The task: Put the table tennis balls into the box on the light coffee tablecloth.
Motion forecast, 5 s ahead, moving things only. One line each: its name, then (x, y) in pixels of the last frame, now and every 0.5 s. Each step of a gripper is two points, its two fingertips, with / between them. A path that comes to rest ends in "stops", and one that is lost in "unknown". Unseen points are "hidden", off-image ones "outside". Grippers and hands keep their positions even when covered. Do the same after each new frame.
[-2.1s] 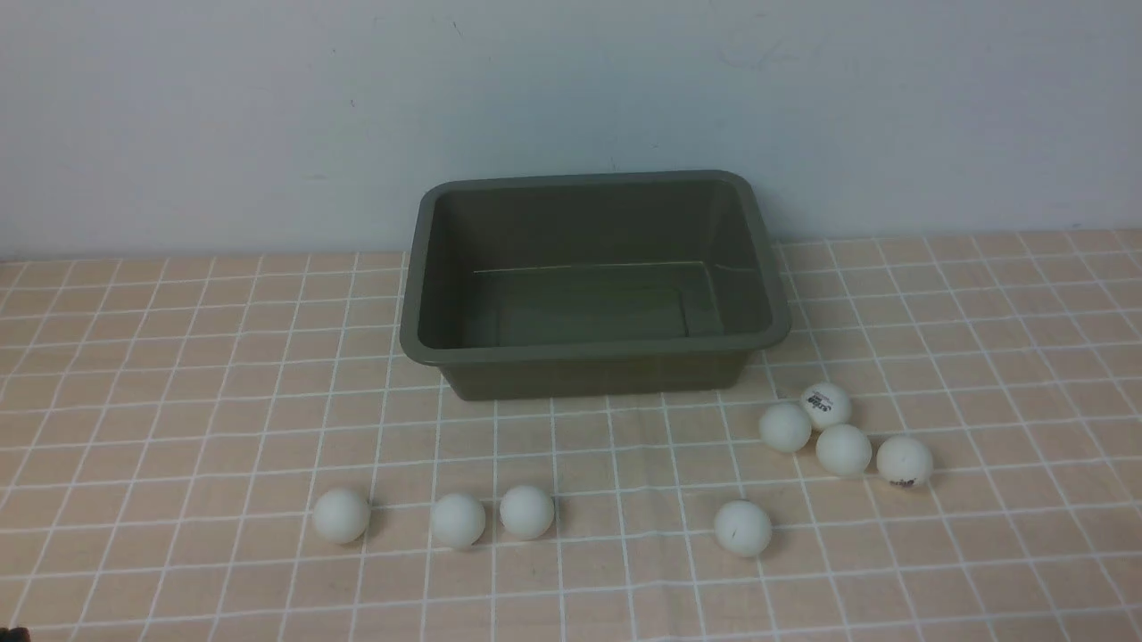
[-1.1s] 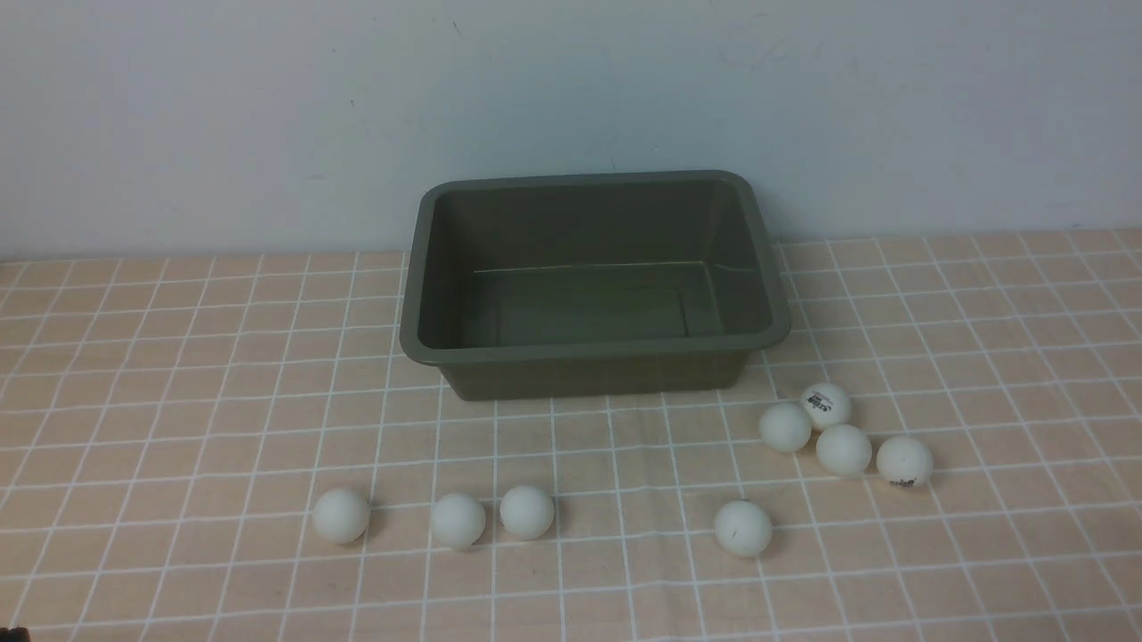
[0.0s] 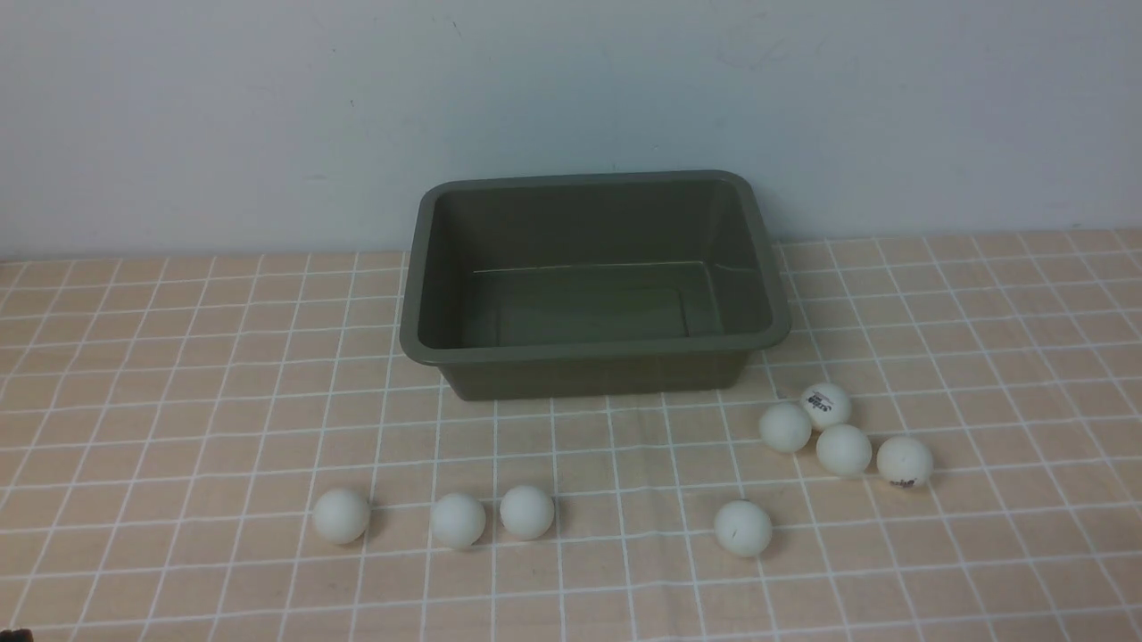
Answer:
robot's left gripper: outside outside (21, 566)/(22, 565) outside (176, 507)/(178, 507) (231, 562)/(233, 563) (264, 578)/(266, 579) (251, 564)/(253, 565) (224, 499)/(226, 500) (239, 462)/(241, 462) (252, 458)/(254, 458)
robot's right gripper: outside outside outside outside (1133, 417)/(1133, 417) (1050, 506)/(1050, 506) (1021, 448)/(1021, 448) (933, 477)/(933, 477) (991, 422)/(993, 422) (961, 431)/(976, 428) (911, 414)/(967, 404)

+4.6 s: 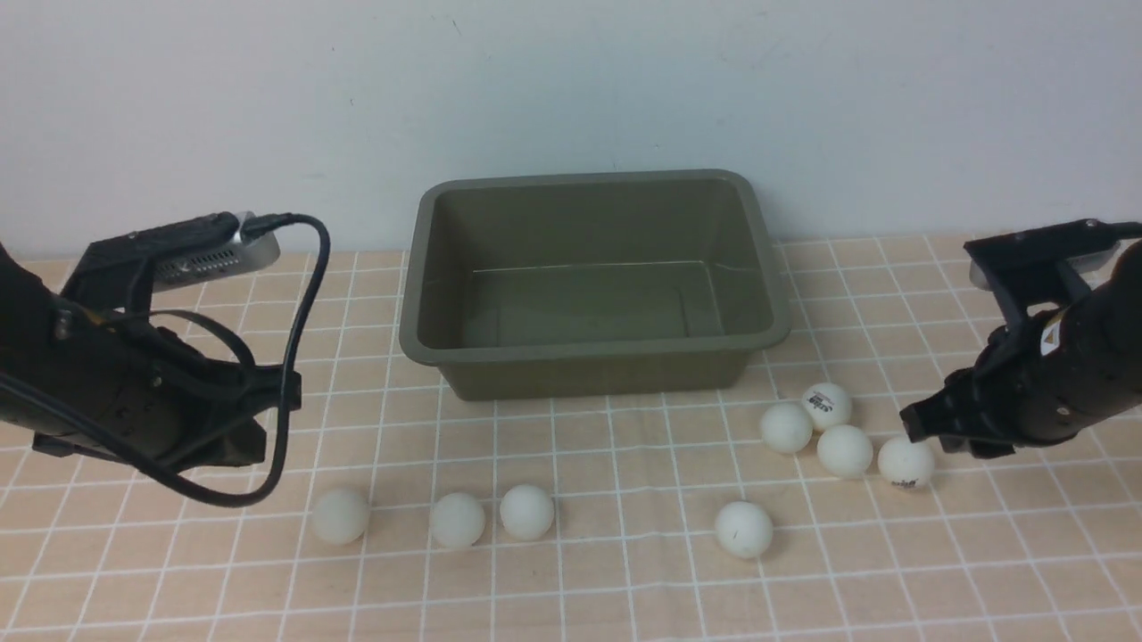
white table tennis ball: (905, 460) (905, 460) (906, 461) (915, 435) (880, 384) (766, 353) (669, 323) (641, 297) (617, 275) (605, 266) (630, 262)
robot's left gripper: (255, 449)/(257, 448) (253, 468)/(255, 468) (251, 488)/(253, 488) stops
robot's right gripper: (953, 435)/(978, 430) (904, 413)/(959, 403) (889, 443)/(942, 432) (896, 466)/(940, 456) (854, 272)/(898, 263) (673, 271)/(710, 265) (667, 260)/(712, 251) (842, 203)/(900, 179) (861, 397)/(915, 380) (834, 449)/(882, 430) (831, 472)/(869, 457)

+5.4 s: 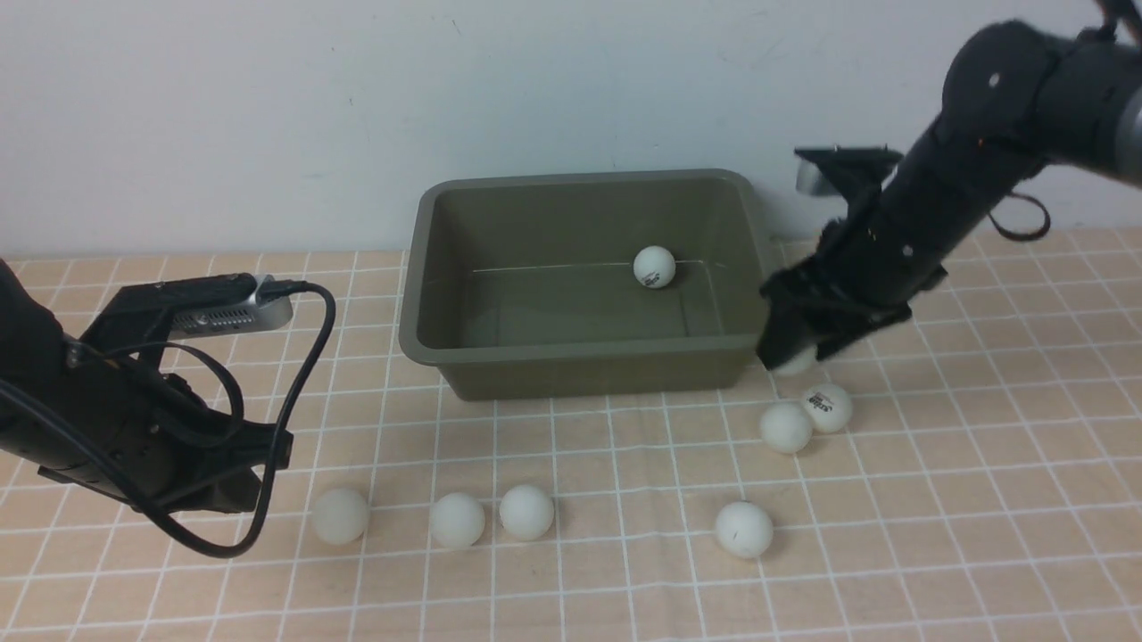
white table tennis ball: (655, 268) (642, 268) (629, 268) (616, 268) (625, 268) (635, 268) (628, 269) stops
white table tennis ball: (790, 351) (730, 353) (669, 355) (608, 357) (564, 358) hidden hidden hidden hidden (531, 361) (544, 358)
white table tennis ball: (824, 407) (824, 407) (824, 407) (824, 407) (824, 407) (824, 407) (824, 407) (831, 407) (846, 410) (854, 292) (665, 279)
white table tennis ball: (785, 426) (785, 426) (785, 426) (785, 426) (785, 426) (785, 426) (785, 426) (781, 428) (771, 431) (758, 432) (755, 432)
robot's right gripper: (773, 361)/(812, 354) (670, 271)/(706, 267) (657, 288)/(703, 284) (690, 175)/(746, 167) (883, 245)/(953, 232) (840, 345)/(904, 349) (810, 362)/(870, 372) (804, 385)/(854, 395) (810, 393)/(848, 399) (845, 235)/(885, 241) (636, 260)/(671, 257)

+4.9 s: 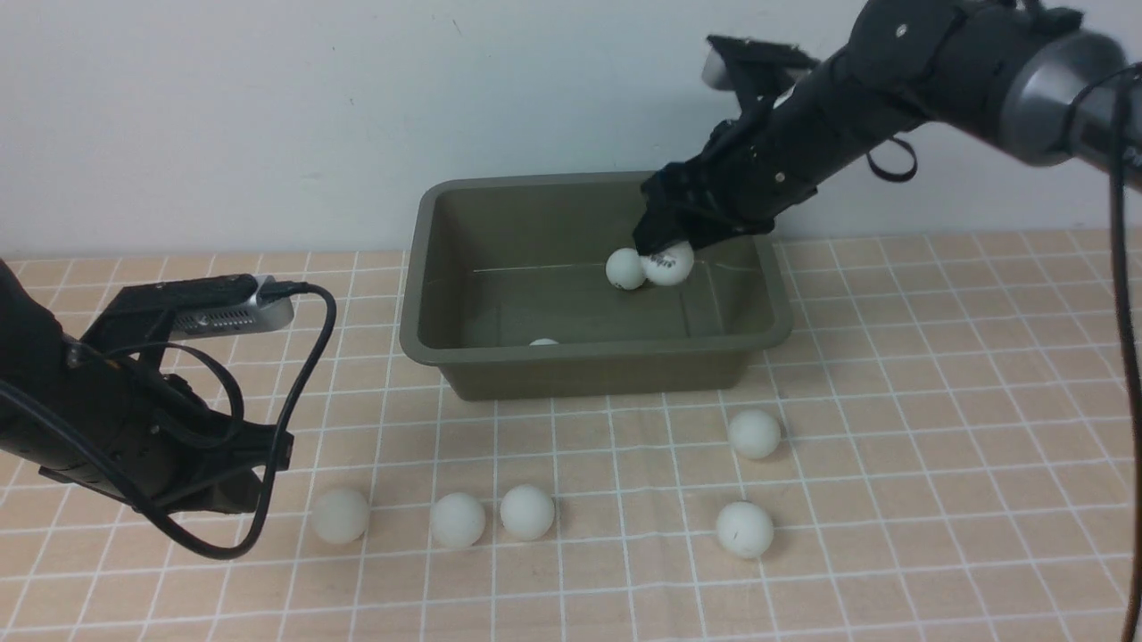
white table tennis ball: (667, 260) (655, 353) (637, 352) (633, 351) (639, 351) (641, 351) (641, 351) (641, 351) (641, 351) (637, 351) (618, 351)
white table tennis ball: (755, 432) (755, 432) (755, 432) (755, 432) (755, 432) (755, 432) (755, 432) (742, 419) (673, 335) (671, 282) (698, 321)
robot's right gripper: (644, 240)/(680, 238) (625, 272)/(681, 267) (711, 202)/(779, 185) (813, 345)/(889, 324) (741, 408)/(811, 387) (732, 431)/(795, 410) (724, 428)/(783, 405) (739, 444)/(782, 428) (630, 300)/(672, 290) (641, 300)/(681, 286) (631, 304)/(688, 283)

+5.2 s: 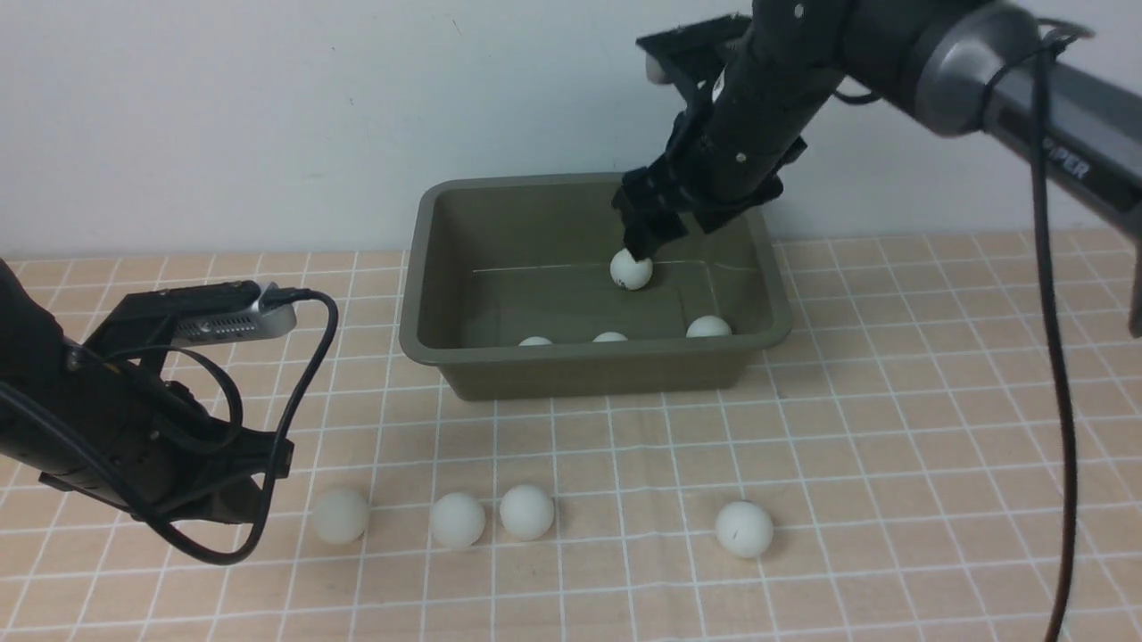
white table tennis ball: (610, 351) (599, 352) (594, 353) stops
white table tennis ball: (708, 337) (703, 302) (696, 269) (695, 264) (694, 259) (694, 257) (694, 257) hidden (694, 257) stops
white table tennis ball: (742, 528) (742, 528) (742, 528) (733, 520) (724, 512) (693, 397) (655, 269) (645, 350) stops
robot's left gripper: (251, 506)/(253, 506) (250, 513)/(252, 513) (250, 513)/(252, 513) (250, 513)/(252, 513) (250, 513)/(252, 513) (250, 513)/(252, 513) (250, 513)/(252, 512) (247, 504)/(255, 503) (259, 468)/(325, 477) (293, 489)/(367, 507) (303, 503)/(370, 519)
robot's right gripper: (637, 246)/(698, 223) (775, 215)/(853, 185) (754, 445)/(820, 408) (720, 513)/(779, 473) (734, 532)/(769, 508) (613, 317)/(648, 295) (644, 264)/(679, 250) (629, 293)/(681, 270) (725, 72)/(790, 40) outside outside

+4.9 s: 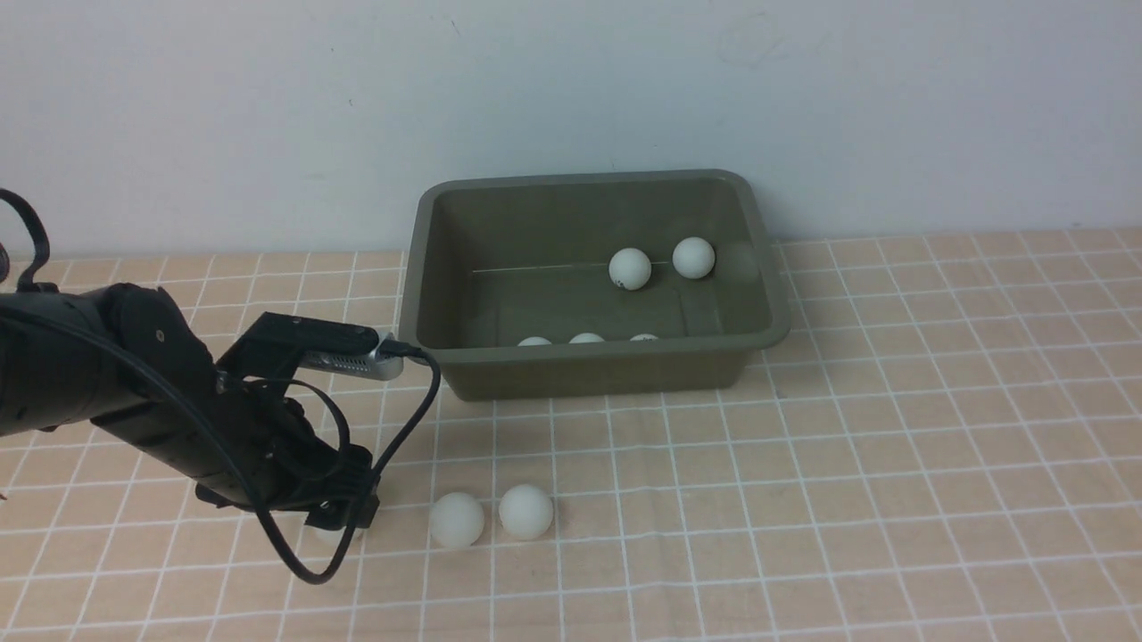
white table tennis ball: (341, 515) (329, 512) (340, 454) (441, 260) (522, 296) (520, 266) (535, 268) (553, 270) (562, 270) stops
white table tennis ball: (457, 521) (457, 521) (457, 521) (457, 521) (457, 521) (457, 521) (457, 521) (457, 521) (457, 521) (457, 521) (410, 539)
robot's left gripper: (300, 496)/(371, 513) (319, 502)/(358, 511) (295, 470)/(335, 482) (437, 235)/(474, 246) (511, 258)/(560, 279) (413, 290)/(466, 318) (442, 471)/(493, 505) (437, 484)/(478, 527) (443, 469)/(481, 514) (436, 495)/(473, 540) (421, 522)/(447, 556)

